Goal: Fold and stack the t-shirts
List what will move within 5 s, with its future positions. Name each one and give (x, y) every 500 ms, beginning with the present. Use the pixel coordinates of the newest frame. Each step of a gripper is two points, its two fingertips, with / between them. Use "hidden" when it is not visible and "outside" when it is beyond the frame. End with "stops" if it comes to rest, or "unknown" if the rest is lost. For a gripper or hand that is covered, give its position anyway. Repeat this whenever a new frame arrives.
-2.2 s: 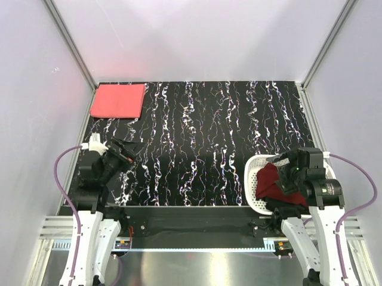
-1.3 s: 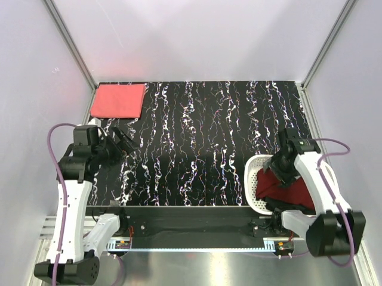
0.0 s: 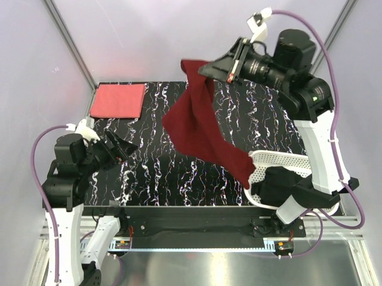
dark red t-shirt: (202, 126) (190, 131) (181, 156) (181, 156) (180, 157) (175, 161) (173, 156) (193, 161) (211, 168) (211, 167) (206, 167)
left gripper: (138, 147)/(134, 150) (144, 151)/(140, 155) (155, 159)/(150, 162) (163, 158)/(158, 161) (168, 156)/(164, 158) (163, 149)/(160, 151) (149, 141)/(146, 143) (162, 142)/(155, 145) (181, 146)/(169, 149) (188, 154)/(175, 158) (177, 159)/(165, 162)
right gripper: (199, 69)/(201, 72) (206, 90)/(212, 93) (215, 142)/(227, 145) (203, 151)/(218, 151) (190, 160)/(205, 158) (178, 167)/(188, 165) (197, 146)/(201, 149) (215, 137)/(224, 138) (230, 136)/(243, 137) (242, 132)/(257, 138) (218, 125)/(233, 132)

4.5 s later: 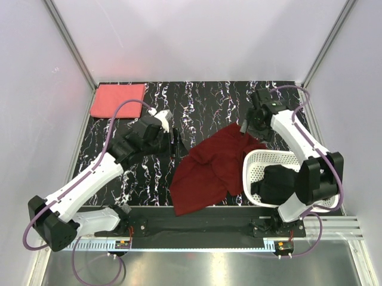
dark red t-shirt: (211, 167) (206, 167) (201, 166) (197, 165) (198, 166) (198, 166) (191, 166) (190, 154) (190, 145) (186, 146) (184, 147)
left gripper: (188, 154)/(175, 158) (177, 159)/(165, 162) (166, 163)/(156, 166) (165, 165)/(156, 168) (189, 164)/(181, 166) (191, 161)/(186, 162) (154, 150)/(150, 152) (137, 149)/(133, 152) (147, 167)/(139, 170) (162, 169)/(149, 171) (167, 157)/(156, 159)
right gripper: (242, 132)/(257, 138) (218, 125)/(233, 132) (194, 118)/(210, 126) (190, 122)/(205, 130) (224, 151)/(235, 156) (228, 167)/(239, 171) (215, 169)/(226, 173) (221, 145)/(228, 148) (222, 127)/(232, 129) (215, 136)/(229, 137) (214, 144)/(228, 145)

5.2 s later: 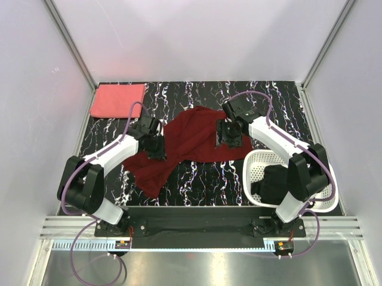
left gripper: (167, 158)/(159, 159) (196, 188)/(184, 187) (177, 179)/(165, 181) (172, 179)/(163, 181) (172, 178)/(164, 181) (171, 179)/(165, 181) (169, 181)/(165, 183) (163, 176)/(159, 178) (158, 171)/(153, 174) (159, 174)/(153, 177) (162, 177)/(153, 179)
right gripper: (217, 146)/(230, 147) (219, 151)/(233, 152) (221, 155)/(234, 155) stops

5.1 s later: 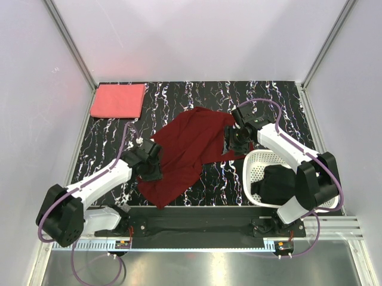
left gripper: (162, 178)/(153, 179) (165, 179)/(157, 181) (165, 177)/(159, 178) (169, 176)/(162, 177) (174, 175)/(165, 177) (177, 175)/(167, 176) (177, 175)/(166, 176) (175, 179)/(165, 180) (173, 180)/(165, 180) (168, 174)/(163, 176) (154, 163)/(150, 166)
right gripper: (223, 154)/(236, 154) (223, 154)/(236, 154) (222, 155)/(236, 155) (222, 155)/(236, 155) (222, 154)/(235, 155) (220, 154)/(234, 155) (215, 155)/(229, 156) (213, 156)/(227, 158) (212, 157)/(226, 159) (211, 156)/(226, 158) (208, 150)/(223, 152)

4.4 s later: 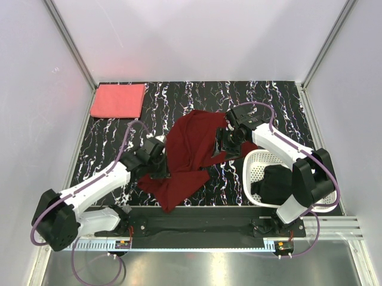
dark red t-shirt: (190, 155) (183, 154) (177, 153) (174, 152) (174, 152) (174, 152) (173, 150) (164, 138) (153, 110) (163, 76) (165, 40)
left gripper: (169, 176)/(165, 178) (156, 165)/(152, 167) (142, 154)/(138, 156) (140, 147)/(136, 150) (142, 147)/(138, 150) (142, 147)/(138, 150) (139, 141)/(136, 144) (105, 109)/(102, 111) (57, 57)/(54, 58) (74, 25)/(71, 25) (76, 1)/(72, 1)
right gripper: (212, 157)/(226, 159) (209, 151)/(223, 153) (205, 144)/(220, 147) (213, 149)/(226, 154) (217, 154)/(228, 159) (217, 156)/(224, 160) (220, 152)/(224, 154) (234, 122)/(237, 125) (255, 74)/(258, 79) (256, 33)/(258, 37) (257, 5)/(258, 9)

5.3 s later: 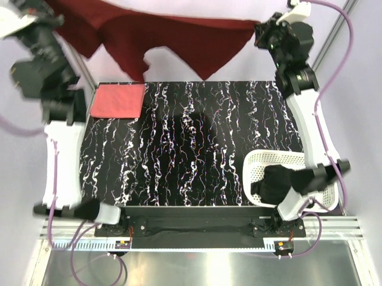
dark red t-shirt: (152, 37) (134, 121) (176, 153) (183, 146) (180, 140) (184, 141) (188, 144) (189, 146) (190, 147) stops
left gripper: (48, 1)/(44, 2) outside (112, 86)/(109, 85) (124, 93)/(121, 93) (129, 96)/(126, 97) (137, 102)/(134, 104) (143, 116)/(141, 118) (146, 122)/(143, 124) (146, 125)/(144, 127) (147, 128)/(144, 131) (147, 132)/(144, 134)
right gripper: (256, 24)/(257, 28) (285, 63)/(288, 65) (240, 82)/(243, 85) (217, 80)/(220, 82) (215, 77)/(217, 80) (220, 75)/(223, 78) (225, 79)/(228, 82) (229, 85)/(232, 88) (231, 89)/(234, 91) (232, 91)/(235, 93) (234, 93)/(237, 95)

